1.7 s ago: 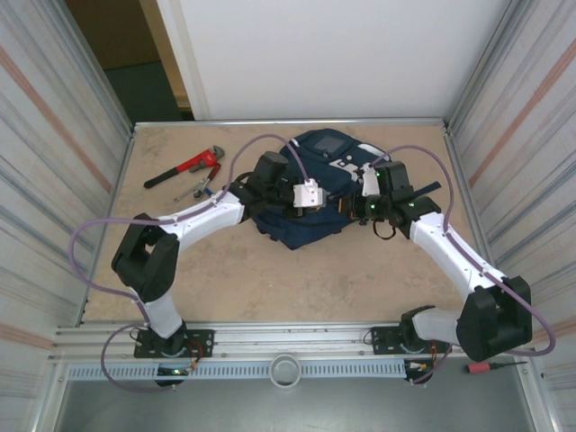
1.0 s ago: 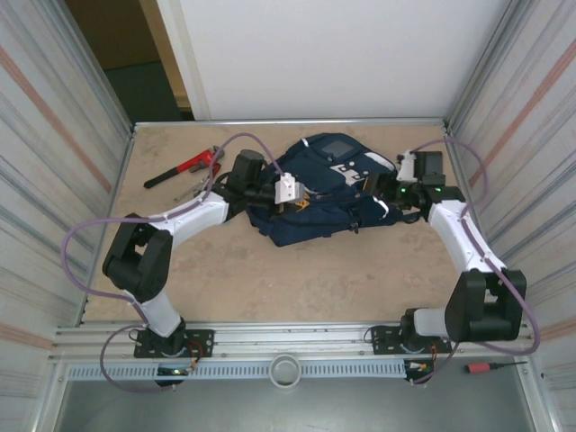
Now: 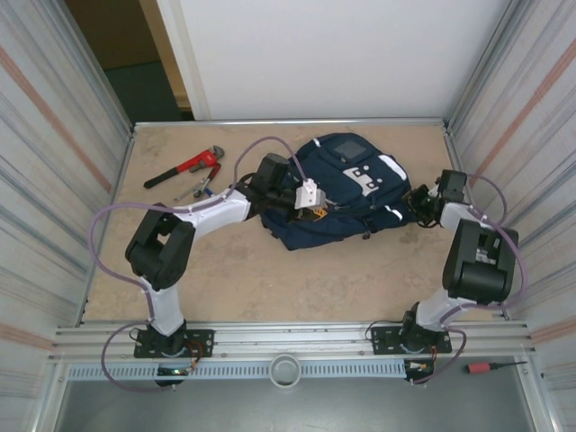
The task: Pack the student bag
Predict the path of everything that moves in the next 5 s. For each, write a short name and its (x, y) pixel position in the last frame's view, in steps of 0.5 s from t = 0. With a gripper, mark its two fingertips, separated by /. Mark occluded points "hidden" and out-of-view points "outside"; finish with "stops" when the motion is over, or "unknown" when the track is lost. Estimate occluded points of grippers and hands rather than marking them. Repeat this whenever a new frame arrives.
navy blue backpack: (334, 190) (340, 189) (345, 189) (342, 188) (342, 188) (342, 188) (342, 188) (342, 188) (343, 188) (346, 190) (351, 193)
robot's left gripper: (326, 210)/(326, 214) (301, 181)/(309, 199) (288, 188)/(309, 200) (304, 187)/(328, 205) (295, 193)/(315, 208) (295, 202)/(304, 208) (295, 215)/(297, 217) (299, 214)/(299, 214) (300, 213)/(300, 213) (293, 210)/(293, 210) (299, 219)/(299, 219)
robot's right gripper: (405, 199)/(407, 202) (396, 213)/(401, 218) (371, 196)/(388, 202) (360, 199)/(375, 205) (360, 200)/(375, 206) (360, 201)/(375, 207) (360, 201)/(375, 207) (341, 199)/(359, 203) (337, 195)/(345, 199) (352, 201)/(353, 201) (349, 204)/(360, 209)

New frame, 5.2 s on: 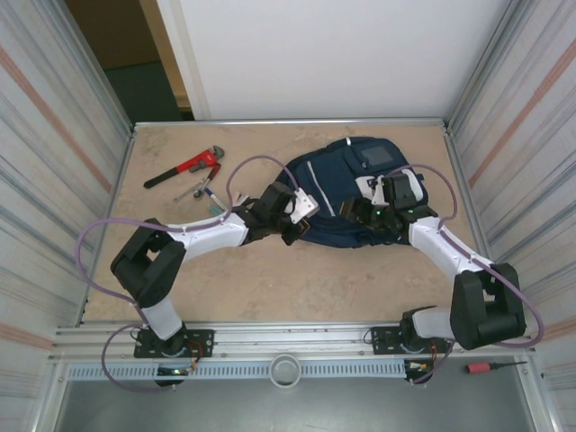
navy blue backpack: (353, 193) (354, 193) (355, 193) (354, 193) (354, 193) (353, 193) (353, 193) (343, 190) (328, 187) stops
robot's left gripper: (307, 226)/(307, 226) (305, 224)/(305, 224) (295, 215)/(295, 215) (299, 220)/(307, 234) (306, 216)/(313, 228) (311, 221)/(314, 226) (309, 221)/(310, 221) (306, 219)/(306, 219) (312, 227)/(312, 227) (324, 227)/(325, 227) (322, 227)/(323, 227)
robot's right gripper: (344, 211)/(359, 218) (356, 213)/(357, 213) (357, 215)/(357, 215) (355, 212)/(355, 212) (352, 209)/(352, 209) (351, 209)/(351, 209) (353, 208)/(354, 208) (349, 206)/(349, 206) (341, 192)/(346, 194) (336, 207)/(346, 212) (341, 211)/(342, 211)

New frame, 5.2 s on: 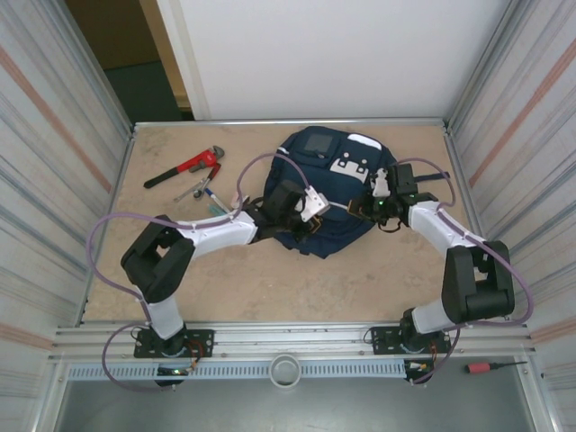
navy blue backpack: (328, 189) (333, 193) (334, 195) (335, 196) (335, 196) (339, 196) (342, 197) (343, 198) (344, 197) (338, 196) (333, 195)
robot's left gripper: (316, 222)/(317, 223) (311, 222)/(312, 223) (323, 230)/(323, 230) (320, 230)/(320, 230) (319, 230)/(319, 231) (311, 226)/(311, 227) (304, 226)/(305, 226) (314, 229)/(315, 229) (304, 219)/(305, 220) (283, 201)/(293, 210) (222, 190)/(242, 193)
robot's right gripper: (350, 209)/(351, 210) (353, 202)/(360, 206) (356, 228)/(370, 235) (367, 228)/(374, 232) (352, 232)/(367, 241) (376, 229)/(376, 229) (383, 219)/(389, 224) (362, 236)/(376, 245) (380, 233)/(380, 233) (365, 233)/(365, 233) (330, 227)/(351, 223)

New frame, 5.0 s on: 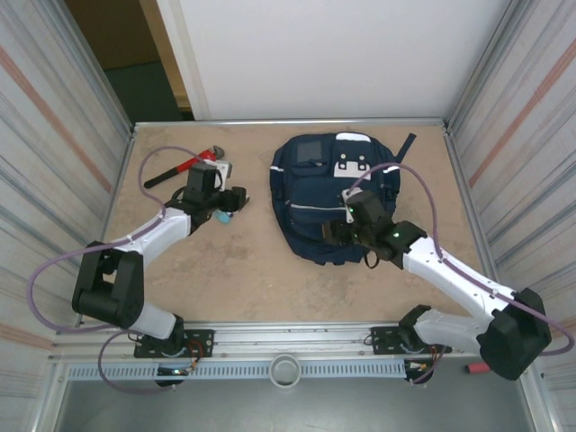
navy blue backpack: (333, 195) (333, 195) (333, 195) (329, 195) (329, 195) (329, 195) (325, 196) (321, 196) stops
small pink stapler: (239, 201) hidden hidden (239, 201) (239, 201) (238, 203) (261, 196) (285, 189) (305, 188) (313, 190) (313, 191)
robot's left gripper: (222, 190)/(242, 193) (224, 194)/(245, 197) (223, 196)/(244, 199) (218, 196)/(241, 199) (232, 193)/(253, 196) (236, 202)/(249, 204) (241, 198)/(250, 199) (288, 191)/(296, 192) (294, 180)/(310, 180) (226, 191)/(245, 189) (208, 211)/(228, 208)
robot's right gripper: (329, 227)/(351, 222) (319, 229)/(339, 209) (324, 204)/(325, 203) (319, 184)/(319, 184) (318, 185)/(318, 185) (318, 185)/(318, 185) (316, 177)/(316, 177) (304, 167)/(304, 167) (307, 164)/(307, 164) (309, 170)/(309, 170) (309, 172)/(310, 172)

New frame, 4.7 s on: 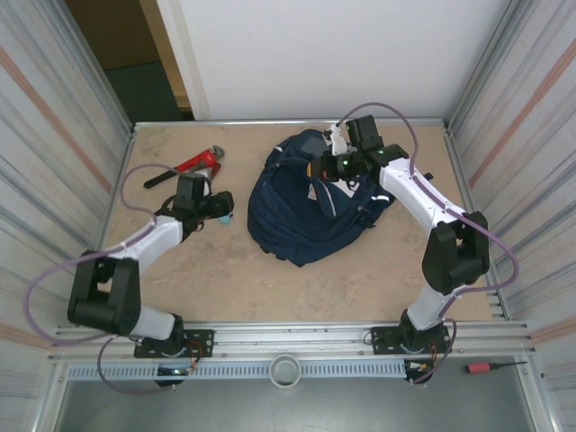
teal highlighter: (219, 213) (219, 214) (216, 215) (217, 209) (244, 198) (296, 193) (307, 192) stops
white marker with blue cap: (218, 201) (218, 201) (218, 201) (220, 201) hidden hidden (220, 201) (220, 201) (220, 205) (264, 191) (291, 189)
robot's left gripper: (208, 204)/(229, 200) (209, 211)/(226, 209) (208, 216)/(222, 214) (206, 218)/(214, 216) (261, 198)/(268, 198) (289, 184)/(304, 184) (214, 193)/(234, 189) (216, 203)/(229, 201) (222, 207)/(225, 207) (257, 191)/(260, 191) (296, 196)/(299, 196)

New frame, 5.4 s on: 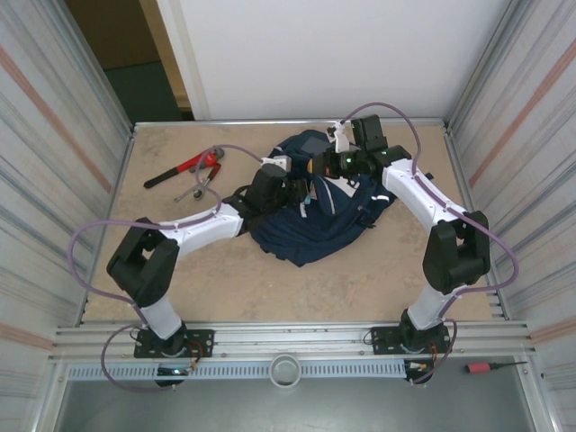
navy blue backpack: (318, 197) (317, 197) (316, 197) (316, 197) (313, 195) (309, 192) (307, 192) (307, 192) (307, 192) (308, 191) (311, 188)
robot's left gripper: (293, 187)/(303, 187) (253, 193)/(271, 193) (239, 203)/(257, 202) (252, 181)/(269, 180) (264, 201)/(275, 201) (313, 236)/(327, 242) (292, 200)/(303, 220) (301, 205)/(298, 225) (305, 210)/(301, 224) (304, 215)/(303, 219) (315, 213)/(315, 214)
robot's right gripper: (310, 168)/(310, 168) (304, 184)/(305, 184) (305, 214)/(316, 213) (340, 199)/(354, 206) (337, 191)/(346, 196) (329, 154)/(340, 160) (343, 176)/(358, 182) (346, 204)/(361, 210) (346, 203)/(353, 207) (349, 199)/(356, 203) (363, 185)/(375, 191)

